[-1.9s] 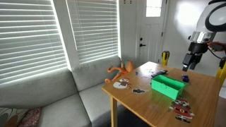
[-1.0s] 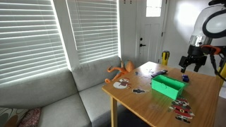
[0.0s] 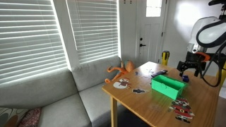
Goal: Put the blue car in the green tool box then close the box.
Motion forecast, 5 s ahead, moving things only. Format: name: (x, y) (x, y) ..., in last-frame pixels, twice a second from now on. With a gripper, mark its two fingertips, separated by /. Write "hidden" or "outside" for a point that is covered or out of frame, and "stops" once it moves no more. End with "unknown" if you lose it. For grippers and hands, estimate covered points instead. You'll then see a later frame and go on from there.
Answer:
blue toy car: (185, 78) (186, 78) (182, 75) (177, 73) (171, 73) (165, 81) (163, 82) hidden hidden hidden hidden
gripper: (195, 76)/(181, 76) (191, 78)/(182, 77) (187, 76)/(182, 76) (180, 70)/(176, 71) (172, 72)/(169, 74) (165, 80)/(163, 82) (164, 81)/(162, 83) (166, 79)/(162, 83) (168, 72)/(161, 74) (176, 64)/(171, 65) (178, 64)/(174, 66)

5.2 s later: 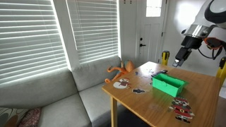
gripper: (179, 66)/(175, 66) (185, 71)/(183, 69) (184, 75)/(183, 71) (178, 79)/(176, 74) (175, 79)/(173, 75) (172, 78)/(170, 74) (171, 75)/(168, 70) (176, 77)/(173, 73) (176, 79)/(173, 75) (177, 80)/(174, 77) (174, 82)/(170, 78)

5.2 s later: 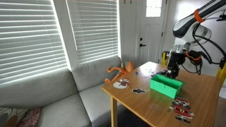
green tool box: (167, 86) (166, 86) (165, 85) (163, 85) (163, 85) (162, 85) (161, 85) (161, 85) (160, 85) (158, 86) (157, 87)
gripper: (173, 82)/(169, 78) (171, 81)/(168, 77) (168, 78)/(166, 74) (167, 76)/(165, 72) (167, 74)/(165, 70) (166, 74)/(164, 69) (165, 72)/(164, 68) (164, 71)/(164, 69) (162, 69)/(162, 67) (159, 70)/(157, 68) (158, 70)/(156, 68)

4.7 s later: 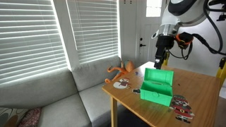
gripper: (158, 70)/(156, 68) (157, 70)/(156, 68) (156, 70)/(156, 69) (155, 71)/(156, 72) (155, 74)/(156, 75) (155, 75)/(157, 79) (155, 79)/(157, 84) (155, 82)/(158, 87) (155, 85)/(159, 91) (155, 86)/(159, 93) (152, 78)/(155, 84)

